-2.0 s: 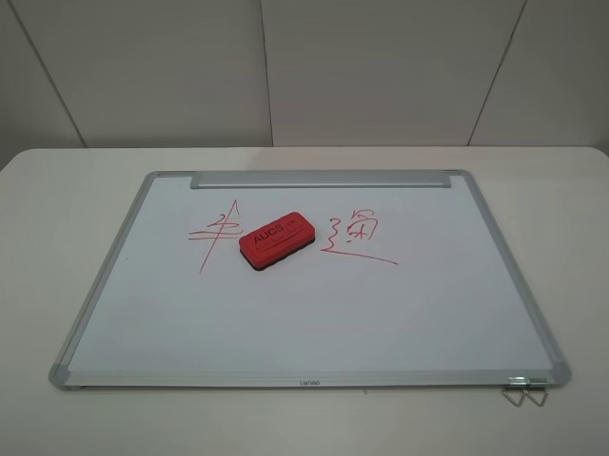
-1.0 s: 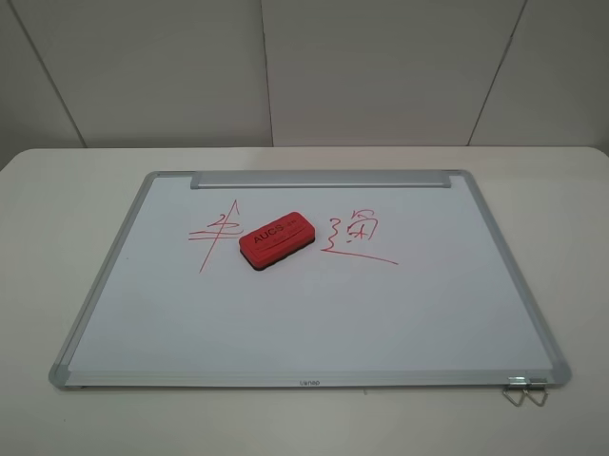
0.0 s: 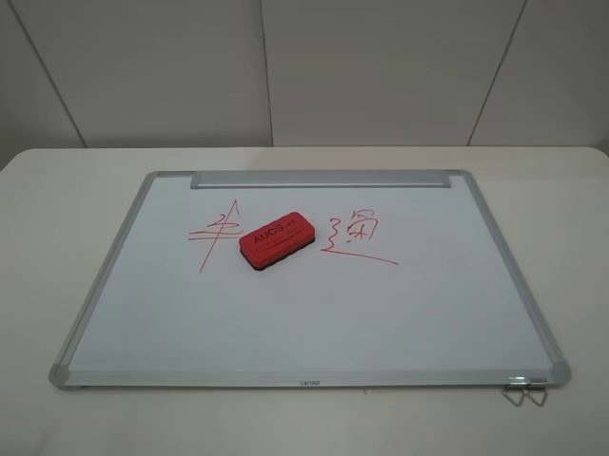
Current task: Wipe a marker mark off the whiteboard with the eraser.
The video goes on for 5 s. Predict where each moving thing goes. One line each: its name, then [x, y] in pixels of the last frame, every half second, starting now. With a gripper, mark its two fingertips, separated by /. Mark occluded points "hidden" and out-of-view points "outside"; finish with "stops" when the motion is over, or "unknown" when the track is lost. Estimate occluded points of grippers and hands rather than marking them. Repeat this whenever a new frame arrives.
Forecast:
red whiteboard eraser: [277, 240] [277, 240] [277, 240] [277, 240] [277, 240] [277, 240] [277, 240] [277, 240] [277, 240] [277, 240] [255, 236]
black robot gripper: outside [154, 175]/[148, 172] [258, 220]/[252, 218] [278, 239]/[267, 227] [286, 245]/[268, 223] [286, 250]/[264, 223] [289, 255]/[262, 223] [291, 260]/[261, 224] [289, 259]/[262, 226] [288, 258]/[263, 227] [268, 250]/[241, 224]

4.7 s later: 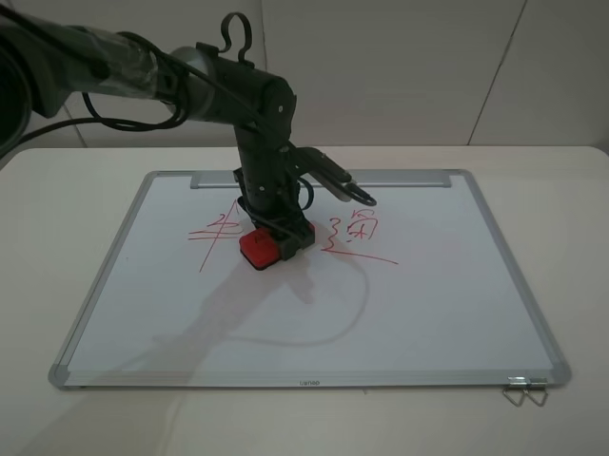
red whiteboard eraser: [277, 240] [243, 233] [210, 226] [184, 222] [188, 227] [195, 231] [212, 229] [228, 226] [208, 219] [205, 212] [244, 215]
black robot gripper: [287, 256]/[264, 227] [257, 247]/[228, 223] [226, 237]/[192, 218] [203, 230]/[164, 216] [207, 236]/[168, 222] [213, 240]/[175, 226] [229, 238]/[192, 223] [245, 235]/[208, 220] [225, 228]/[188, 213] [222, 222]/[185, 207] [260, 225]/[224, 209]

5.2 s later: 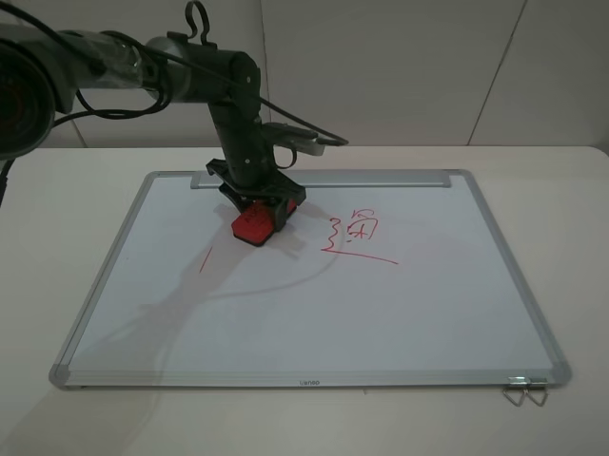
red whiteboard eraser: [265, 219] [252, 207] [230, 230] [216, 250] [200, 269] [203, 258] [212, 238] [182, 246] [140, 262] [123, 292] [129, 302]
black robot gripper: [281, 229]/[245, 212] [269, 217]/[232, 200] [248, 239]/[210, 223] [236, 259]/[196, 243] [221, 278]/[180, 262] [224, 266]/[183, 252] [234, 245]/[192, 233] [206, 252]/[160, 242] [167, 269]/[115, 261] [151, 298]/[96, 291] [155, 309]/[103, 302]

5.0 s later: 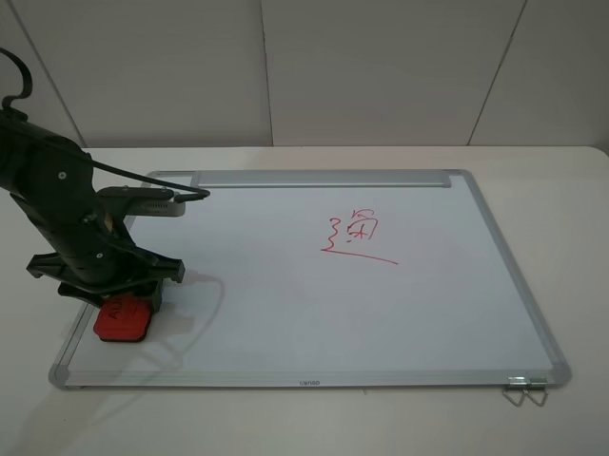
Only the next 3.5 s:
black robot gripper: [155, 310]/[104, 303] [166, 287]/[97, 286] outside outside outside outside outside outside

